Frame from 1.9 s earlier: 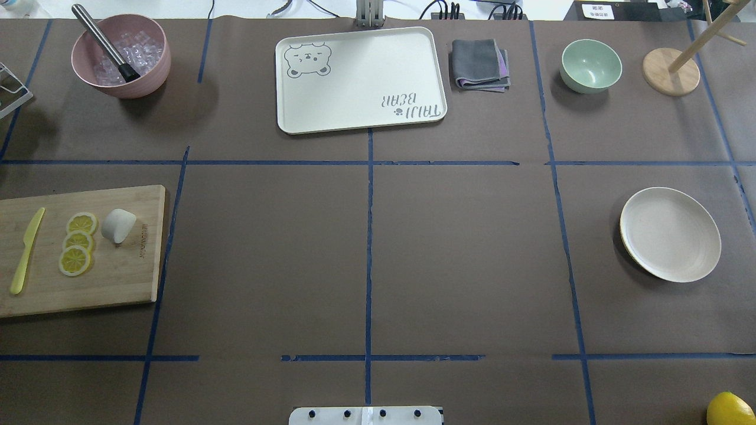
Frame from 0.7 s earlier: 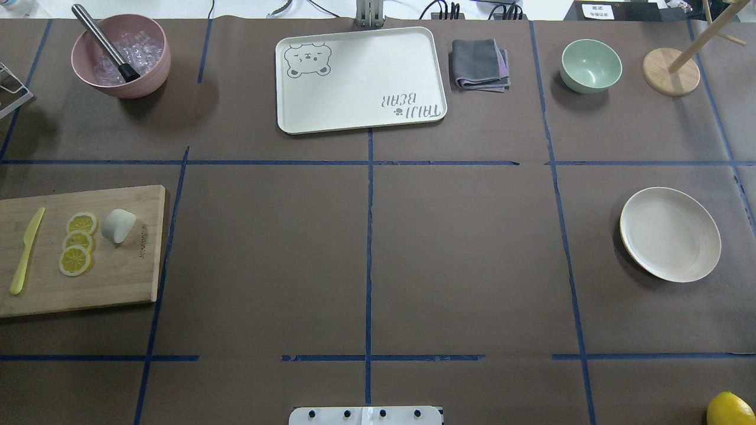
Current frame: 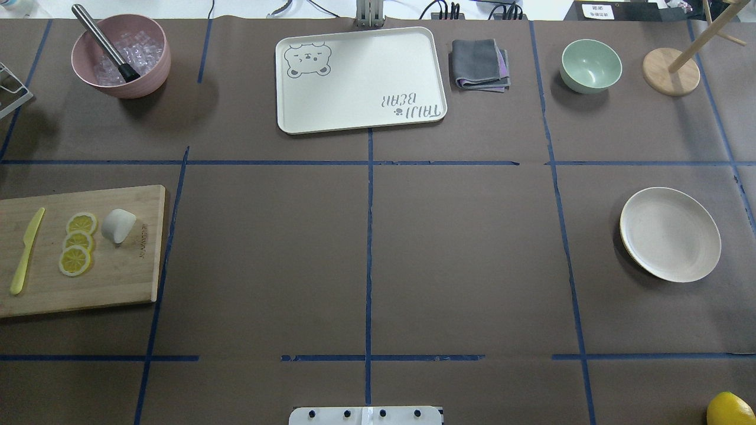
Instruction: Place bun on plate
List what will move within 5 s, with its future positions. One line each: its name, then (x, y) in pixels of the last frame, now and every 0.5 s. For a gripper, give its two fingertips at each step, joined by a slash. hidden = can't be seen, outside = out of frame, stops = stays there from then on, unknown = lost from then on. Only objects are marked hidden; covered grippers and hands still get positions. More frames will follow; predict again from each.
round white plate: (670, 234) (670, 234) (670, 234) (670, 234) (661, 233) (627, 224) (538, 212) (402, 227) (365, 242) stops
robot's right gripper: outside (737, 212)/outside (709, 230)/(747, 231) (694, 232)/(731, 232) (694, 230)/(712, 230) (682, 220)/(684, 220) (553, 215)/(554, 215) (423, 248)/(425, 249) (410, 258)/(412, 259) (413, 258)/(415, 258) (413, 256)/(421, 259)

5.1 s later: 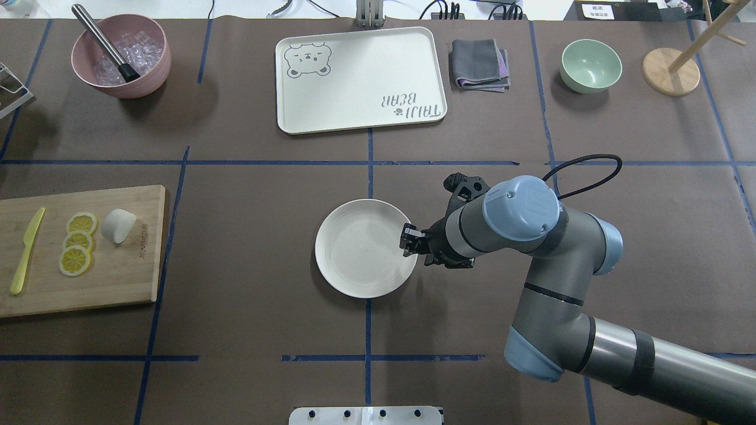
white bun: (118, 226) (118, 226) (118, 226) (118, 226) (118, 226) (118, 226) (119, 226) (130, 226) (192, 231) hidden hidden
robot's left gripper: outside outside outside/(39, 216) (85, 197)/(123, 211) (99, 205)/(134, 220) (102, 215)/(137, 230) (108, 222)/(138, 235) (125, 225)/(134, 229) (205, 231)/(215, 234) (338, 277)/(350, 278) (366, 265)/(378, 265)
robot's right gripper: (411, 252)/(427, 258) (471, 208)/(512, 226) (587, 196)/(629, 204) (624, 197)/(665, 202) (625, 196)/(667, 202) (624, 196)/(666, 202) (624, 197)/(665, 202) (624, 197)/(665, 203) (628, 200)/(669, 205) (632, 203)/(673, 209) (635, 207)/(677, 212)

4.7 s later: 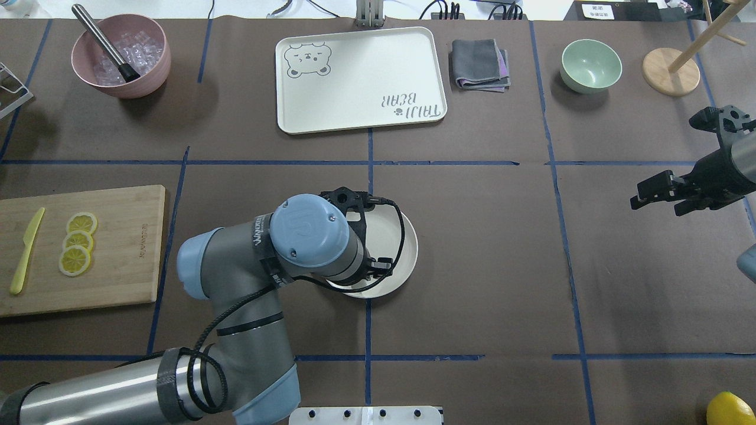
robot's left gripper: (356, 276)/(368, 276) (368, 261)/(379, 261) (367, 258)/(383, 259) (349, 257)/(392, 258) (317, 251)/(364, 253) (200, 212)/(248, 226) (6, 173)/(48, 191) outside outside outside outside
robot's right gripper: (634, 205)/(675, 211) (636, 207)/(677, 213) (636, 207)/(677, 213) (635, 206)/(677, 212) (649, 196)/(690, 202) (734, 176)/outside outside outside outside stops

